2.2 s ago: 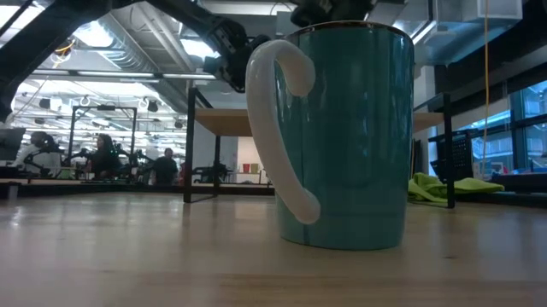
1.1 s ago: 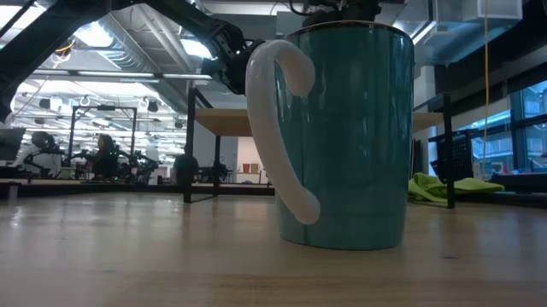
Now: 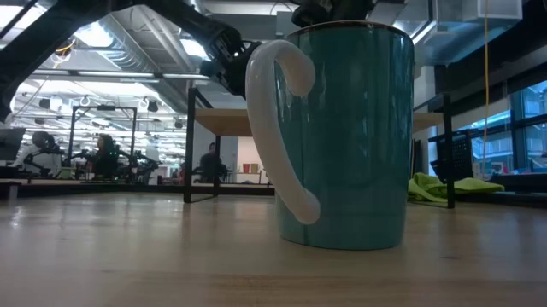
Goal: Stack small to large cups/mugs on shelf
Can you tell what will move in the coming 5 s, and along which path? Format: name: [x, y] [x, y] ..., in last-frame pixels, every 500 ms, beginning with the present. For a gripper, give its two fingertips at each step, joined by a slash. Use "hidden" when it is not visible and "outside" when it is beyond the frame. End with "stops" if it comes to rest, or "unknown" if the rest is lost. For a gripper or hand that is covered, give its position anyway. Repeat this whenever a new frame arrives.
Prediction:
robot's left gripper: [261, 82]/[261, 82] [261, 80]/[261, 80] [245, 78]/[245, 78] [235, 49]/[235, 49] [224, 62]/[224, 62] [216, 41]/[216, 41] [202, 57]/[202, 57] [179, 56]/[179, 56] [175, 49]/[175, 49] stops
robot's right gripper: [313, 66]/[334, 75] [320, 70]/[340, 78] [314, 45]/[333, 56] [306, 50]/[325, 62] [295, 57]/[314, 68] [302, 64]/[320, 73] [299, 64]/[304, 66] [286, 72]/[290, 75] [274, 64]/[276, 65] [267, 63]/[269, 64] [264, 74]/[267, 76]

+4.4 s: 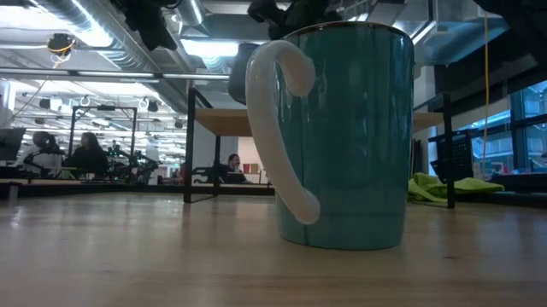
gray mug: [253, 75] [252, 80] [251, 83] [252, 84] stops
robot's left gripper: [175, 49]/[175, 49] [175, 49]/[175, 49] [175, 49]/[175, 49] [175, 49]/[175, 49] [175, 50]/[175, 50] [175, 50]/[175, 50] [174, 47]/[174, 47] [141, 11]/[141, 11] outside [80, 8]/[80, 7] [70, 22]/[70, 22]
robot's right gripper: [267, 66]/[270, 67] [267, 76]/[269, 78] [266, 72]/[268, 74] [265, 72]/[267, 73] [261, 69]/[270, 75] [261, 62]/[271, 68] [310, 16]/[319, 19] outside outside outside outside

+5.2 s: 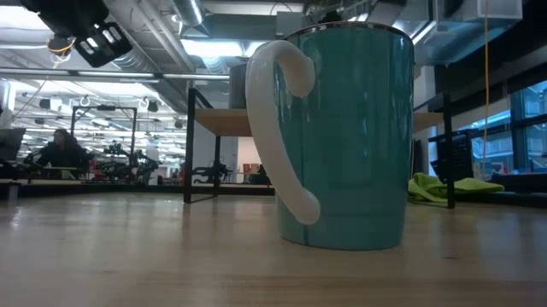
teal mug with white handle: [335, 135] [328, 134] [322, 134] [318, 134] [326, 125] [331, 125] [330, 101] [320, 42] [304, 35] [302, 30] [334, 49]
robot's left gripper: [74, 32]/[74, 32] [67, 56]/[67, 55] [65, 59]/[65, 59] [64, 60]/[64, 60] [64, 60]/[64, 60] [66, 61]/[66, 61] stops
robot's right gripper: outside [383, 1]/[429, 8] [354, 48]/[400, 57] [340, 62]/[383, 70] [373, 68]/[384, 70] [378, 71]/[386, 72] [376, 68]/[384, 70] outside/[385, 1] [327, 9]/[332, 10] [326, 9]/[329, 10] [355, 26]/[358, 26]

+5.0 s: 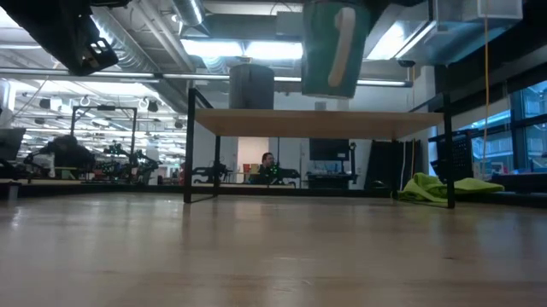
teal mug with white handle: [334, 49] [340, 44] [342, 61] [332, 67] [326, 72] [324, 74] [321, 77] stops
robot's left gripper: [68, 65]/[68, 64] [68, 65]/[68, 64] [73, 67]/[73, 67] [79, 74]/[79, 74] [79, 73]/[79, 73] [79, 73]/[79, 73] [79, 73]/[79, 73] [79, 73]/[79, 73] [79, 73]/[79, 73] [80, 73]/[80, 73] outside
robot's right gripper: [355, 26]/[358, 26] [360, 26]/[362, 27] [358, 42]/[360, 43] [345, 48]/[347, 49] [337, 59]/[340, 60] [331, 60]/[334, 61] [336, 60]/[340, 62] [330, 58]/[336, 61] [332, 57]/[339, 60] [339, 1]/[345, 4] outside

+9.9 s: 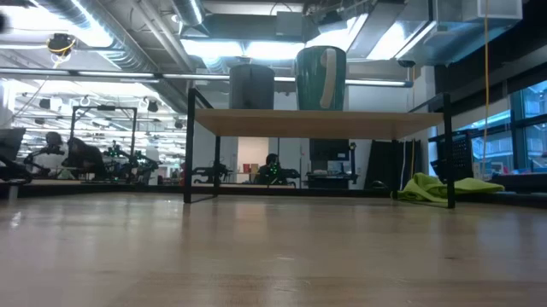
pink faceted tumbler: hidden [112, 21] [145, 45] [199, 85] [210, 96] [222, 107] [231, 116] [233, 116] [235, 116] [243, 112] [278, 90]
robot's left gripper: outside outside [218, 49]/[217, 49] [216, 64]/[214, 62] [235, 70]/[230, 67] [261, 33]/[254, 24] outside outside outside outside outside
robot's right gripper: outside outside outside outside outside outside outside outside outside/[289, 28] [250, 26]/[276, 45] [261, 36]/[265, 39]

